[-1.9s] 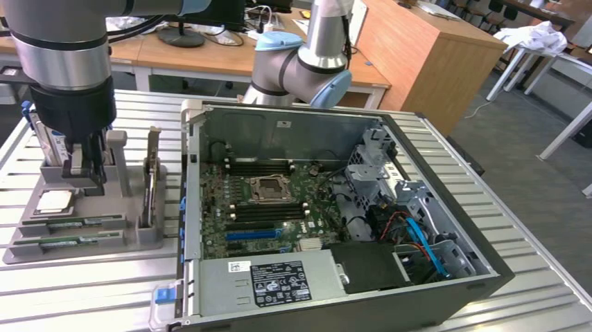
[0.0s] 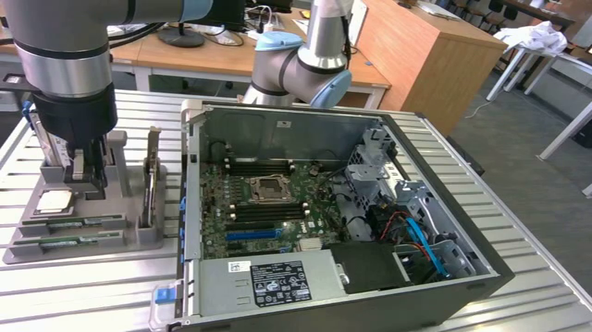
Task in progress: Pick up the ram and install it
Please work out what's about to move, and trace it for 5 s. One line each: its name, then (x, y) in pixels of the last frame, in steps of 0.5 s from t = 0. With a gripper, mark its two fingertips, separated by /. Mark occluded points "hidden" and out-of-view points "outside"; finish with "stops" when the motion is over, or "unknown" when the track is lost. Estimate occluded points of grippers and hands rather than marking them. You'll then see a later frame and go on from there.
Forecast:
gripper: (97, 188)/(95, 198) (98, 190)/(96, 200) (98, 191)/(96, 201) (98, 192)/(96, 203) (96, 194)/(94, 204) (95, 195)/(94, 205) (95, 196)/(93, 207) (94, 198)/(92, 208) (93, 199)/(91, 210) stops

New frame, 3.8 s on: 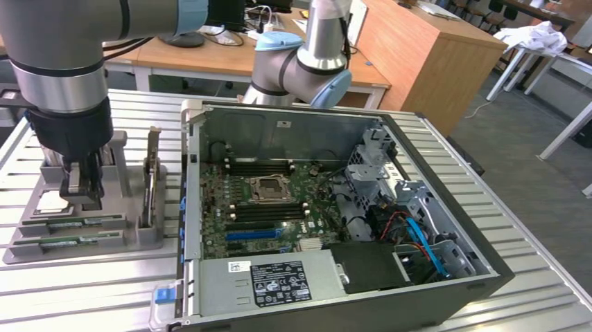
gripper: (94, 198)/(92, 209) (93, 200)/(91, 211) (92, 201)/(90, 212) (91, 203)/(89, 214) (90, 204)/(88, 215) (89, 206)/(87, 217) (88, 207)/(86, 218) (86, 209)/(84, 220) (84, 211)/(82, 222) stops

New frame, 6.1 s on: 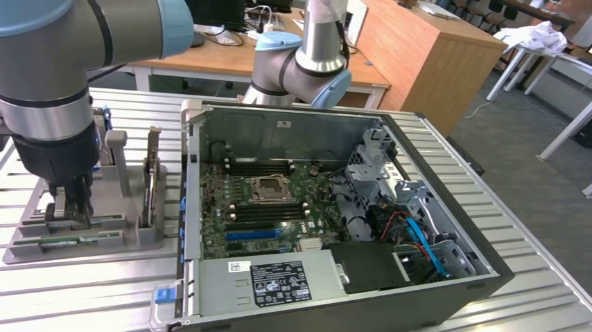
gripper: (83, 217)/(81, 228) (83, 219)/(81, 230) (82, 220)/(80, 231) (81, 221)/(79, 232) (81, 222)/(78, 233) (80, 223)/(78, 234) (78, 224)/(75, 236) (76, 226)/(73, 237) (75, 227)/(73, 239) stops

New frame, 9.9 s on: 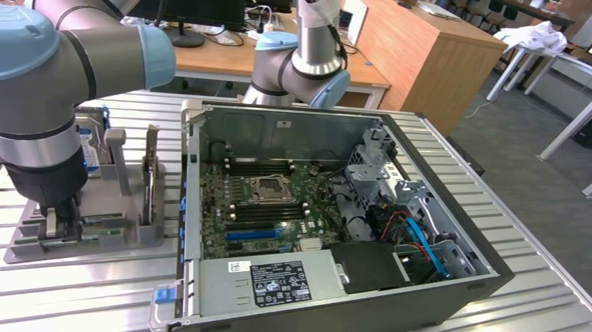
green RAM stick: (68, 240) (68, 238) (67, 236) (66, 235) (65, 232) (62, 228) (60, 225) (59, 223) (57, 221) (56, 218) (54, 216)
gripper: (72, 237)/(72, 239) (72, 236)/(71, 237) (71, 235)/(71, 236) (71, 233)/(70, 235) (69, 230)/(69, 231) (67, 225)/(67, 226) (66, 222)/(66, 224) (65, 219)/(65, 221) (64, 217)/(64, 218) (63, 215)/(63, 216) (62, 212)/(62, 213)

